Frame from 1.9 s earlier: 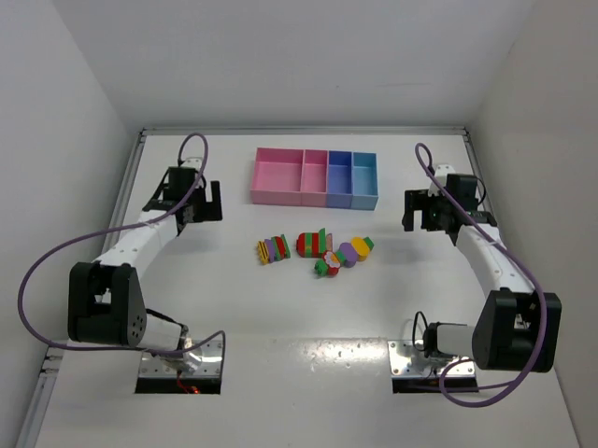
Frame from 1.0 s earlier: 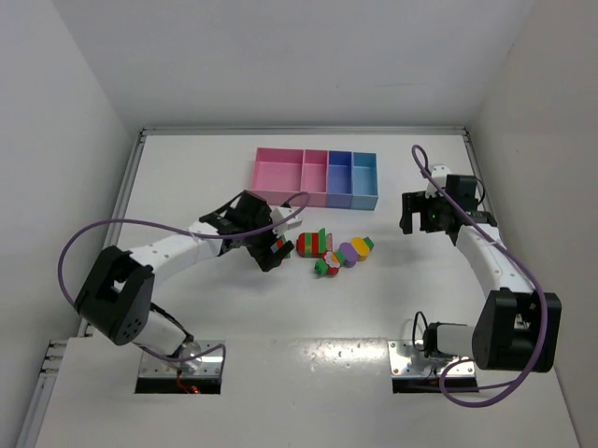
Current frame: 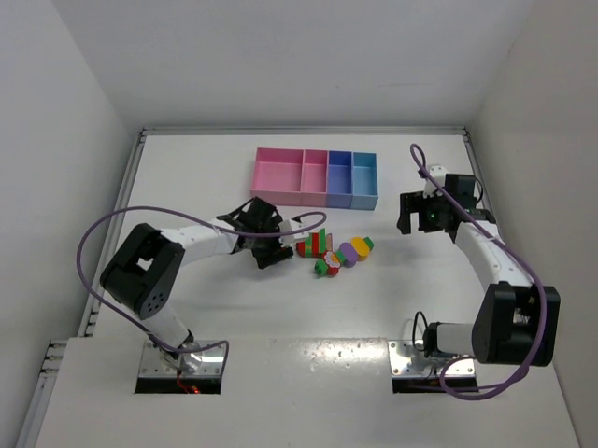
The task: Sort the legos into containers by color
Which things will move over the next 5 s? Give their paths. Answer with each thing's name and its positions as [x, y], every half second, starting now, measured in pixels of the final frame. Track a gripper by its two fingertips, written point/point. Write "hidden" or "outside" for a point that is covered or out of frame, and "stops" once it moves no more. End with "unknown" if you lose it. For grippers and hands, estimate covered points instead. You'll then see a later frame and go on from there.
flat green lego: hidden hidden hidden hidden hidden hidden [327, 211] [332, 209] [333, 212] [322, 217] [313, 217]
red rounded lego: hidden hidden [306, 230] [310, 230] [313, 230] hidden [333, 209] [337, 207] [339, 211] [328, 216] [318, 215]
green sloped lego: hidden hidden [311, 231] [316, 229] [319, 229] [318, 227] [336, 210] [343, 207] [345, 209] [334, 213] [324, 212]
robot's left gripper: [270, 242]/[275, 263] [271, 235]/[280, 255] [290, 225]/[300, 246] [296, 223]/[306, 244] [298, 221]/[308, 243] [294, 219]/[305, 240] [284, 222]/[295, 243] [269, 228]/[284, 244] [257, 240]/[279, 253] [294, 215]/[301, 218] [305, 213]/[308, 216]
robot's right gripper: [398, 224]/[429, 220] [377, 221]/[400, 221] [343, 216]/[354, 219] [324, 218]/[332, 220] [314, 219]/[319, 220] [314, 218]/[315, 219] [333, 207]/[335, 209] [343, 202]/[345, 204] [346, 207]/[347, 208] [335, 211]/[335, 212] [324, 209]/[324, 210]

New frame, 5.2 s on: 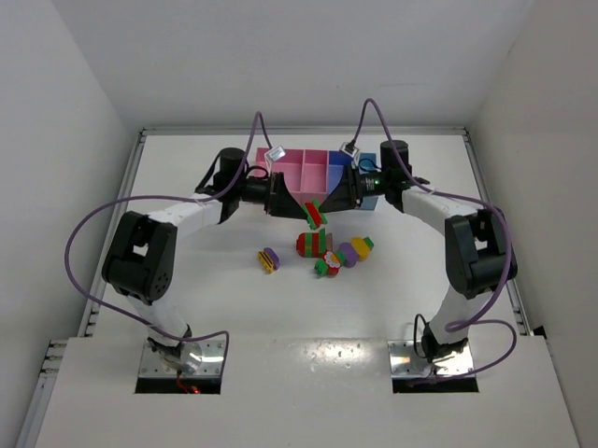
flat green lego: [309, 217] [308, 219] [306, 226] [296, 228] [278, 220] [261, 212] [264, 210] [271, 208] [275, 216] [269, 225] [262, 221]
red rounded lego: [314, 215] [313, 217] [310, 223] [299, 224] [280, 215] [263, 207] [266, 206] [274, 203] [282, 195] [290, 171] [300, 159]
green sloped lego: [320, 212] [319, 212] [330, 202] [338, 186] [311, 184] [284, 184] [277, 187] stops
robot's left gripper: [305, 214]/[308, 216] [307, 216]/[308, 217] [303, 226]/[304, 228] [292, 220]/[295, 223] [260, 207]/[264, 209] [254, 207]/[259, 209] [257, 209]/[261, 211] [267, 202]/[270, 205] [271, 204]/[273, 206] [264, 227]/[267, 229] [253, 213]/[258, 217]
robot's right gripper: [319, 209]/[319, 210] [317, 209]/[317, 210] [330, 198]/[331, 199] [354, 162]/[358, 163] [293, 169]/[297, 168] [284, 167]/[297, 165] [285, 190]/[287, 191] [279, 203]/[278, 203] [276, 203]/[275, 203] [296, 152]/[297, 150] [308, 158]/[314, 156]

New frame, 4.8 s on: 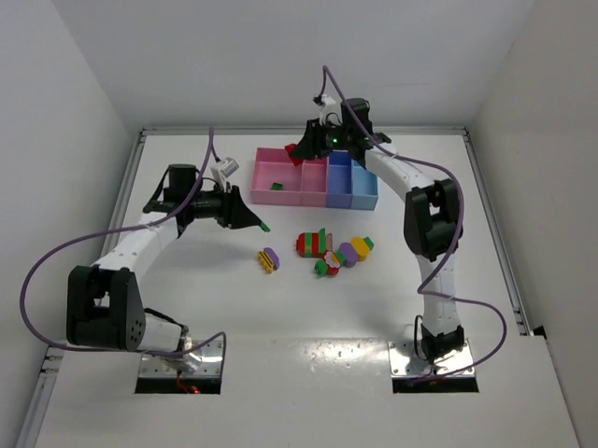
flat green lego: [263, 226] [260, 215] [260, 186] [270, 180] [265, 183] stops
red rounded lego: [294, 154] [309, 167] [317, 183] stops
robot's left gripper: [255, 218]/[260, 221] [251, 205]/[257, 208] [250, 179]/[258, 182] [261, 164]/[276, 167] [228, 164]/[252, 173] [172, 194]/[207, 196] [182, 202]/[216, 210] [190, 206]/[221, 215] stops
robot's right gripper: [293, 154]/[298, 152] [312, 166]/[319, 164] [308, 169]/[326, 164] [317, 174]/[333, 162] [298, 225]/[305, 208] [274, 262]/[285, 249] [292, 274]/[288, 250] [289, 269]/[277, 244] [284, 266]/[269, 242] [282, 273]/[264, 250] [280, 271]/[267, 256]

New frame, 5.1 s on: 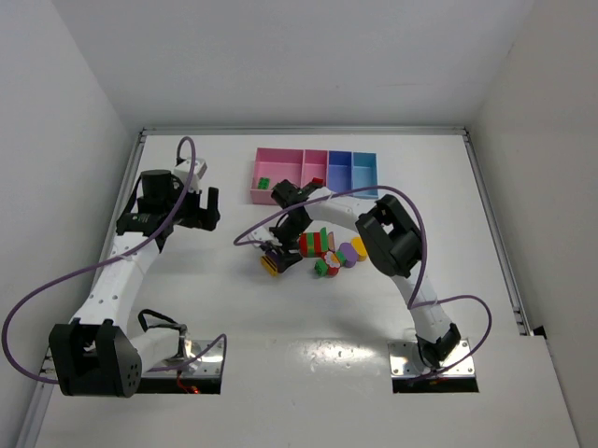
yellow lego with black stripes: [269, 266] [270, 207] [259, 202] [257, 207] [254, 208] [250, 209] [248, 207] [242, 195] [246, 185] [261, 177] [321, 159]
purple rounded lego: [275, 260] [277, 206] [268, 201] [265, 206] [263, 207] [263, 208] [286, 202] [324, 180] [342, 168] [342, 165] [339, 173]
robot's left gripper: [189, 208]/[219, 216] [230, 216]/[249, 221] [240, 205]/[252, 207] [245, 208]/[255, 208] [250, 208]/[254, 208] [253, 210]/[255, 209] [246, 206]/[248, 205] [239, 187]/[244, 188] [238, 187]/[244, 189] [261, 172]/[268, 176] [334, 165]/[341, 169]
robot's right gripper: [280, 271]/[268, 255] [276, 217]/[273, 196] [267, 215]/[266, 193] [261, 219]/[260, 197] [260, 219]/[258, 198] [256, 220]/[255, 198] [297, 205]/[301, 184] [318, 172]/[327, 157] [332, 166]/[344, 153] [333, 163]/[353, 148] [400, 144]/[433, 131]

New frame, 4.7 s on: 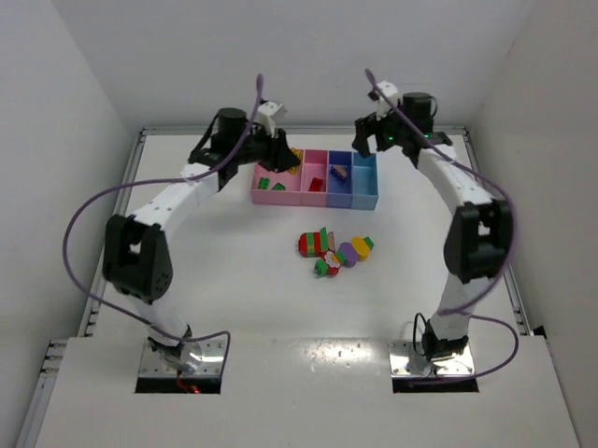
yellow lego with black stripes: [294, 161] [345, 156] [361, 165] [361, 178] [359, 181] [359, 181] [359, 181] [359, 181] [359, 181] [359, 181] hidden
red and green striped lego stack: [309, 245] [309, 245] [309, 245] [309, 245] [309, 245] [309, 245] [309, 245] [310, 243] [302, 238] [296, 227] [299, 222]
green lego brick: [323, 235] [323, 235] [323, 235] [323, 235] [323, 235] [323, 235] [323, 235] [324, 234] [314, 228] [307, 216] [310, 212]
small square green lego: [324, 247] [324, 247] [324, 247] [324, 247] [324, 247] [324, 247] [324, 247] [325, 246] [317, 241] [312, 228] [315, 223]
purple lego with orange pattern: [331, 242] [331, 242] [331, 242] [331, 242] [331, 242] [331, 242] [331, 242] [331, 241] [323, 233] [318, 219] [321, 212]
robot's left gripper: [293, 158]/[300, 162] [351, 160]/[358, 163] [363, 152]/[370, 155] [359, 148]/[377, 157] [292, 120]/[312, 142] [296, 225]/[298, 252] [311, 233]/[308, 260] [312, 233]/[312, 258] [312, 234]/[313, 253] [298, 206]/[306, 229] [298, 211]/[307, 233]
robot's right gripper: [354, 145]/[379, 131] [403, 165]/[436, 153] [412, 172]/[446, 163] [408, 179]/[439, 168] [372, 214]/[389, 192] [370, 217]/[387, 195] [381, 219]/[401, 198] [383, 220]/[404, 200] [382, 221]/[402, 200] [345, 215]/[356, 213] [324, 204]/[329, 203]

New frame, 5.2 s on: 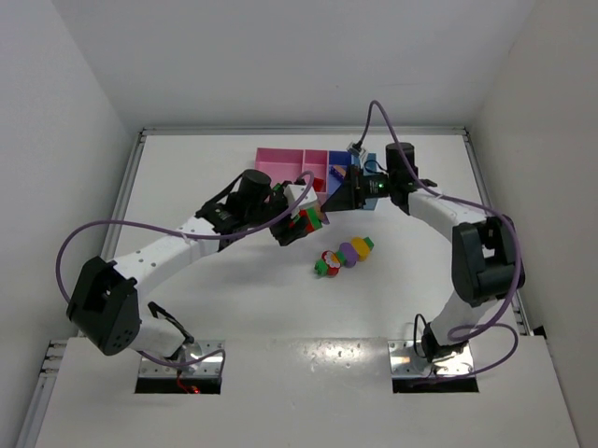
red and green striped lego stack: [300, 223] [302, 221] [304, 219] [291, 230] [284, 224] [281, 219] [279, 214] [279, 214] [278, 217] [257, 211] [243, 201]
green lego brick: [311, 213] [313, 211] [316, 208] [303, 220] [294, 213] [292, 209] [290, 202] [290, 200] [291, 179] [297, 167] [285, 181]
small square green lego: [316, 224] [318, 221] [320, 217] [307, 228] [300, 222] [296, 216] [295, 209] [296, 210] [309, 231] [340, 228] [359, 220]
purple lego with orange pattern: [322, 214] [323, 211] [326, 206] [345, 161] [341, 171] [335, 188] stops
robot's left gripper: [299, 212]/[307, 233] [300, 209]/[309, 231] [300, 204]/[310, 227] [287, 216]/[297, 237] [279, 211]/[291, 231] [275, 206]/[288, 226] [274, 199]/[287, 219] [273, 198]/[287, 219] [270, 204]/[284, 224] [227, 196]/[247, 210] [222, 191]/[242, 202]
robot's right gripper: [321, 208]/[326, 208] [320, 208]/[322, 208] [325, 203]/[325, 204] [345, 159]/[349, 159] [340, 171]/[346, 170] [318, 171]/[330, 169] [297, 191]/[298, 192] [284, 197]/[284, 197] [295, 184]/[296, 184] [286, 166]/[288, 165] [275, 178]/[290, 171]

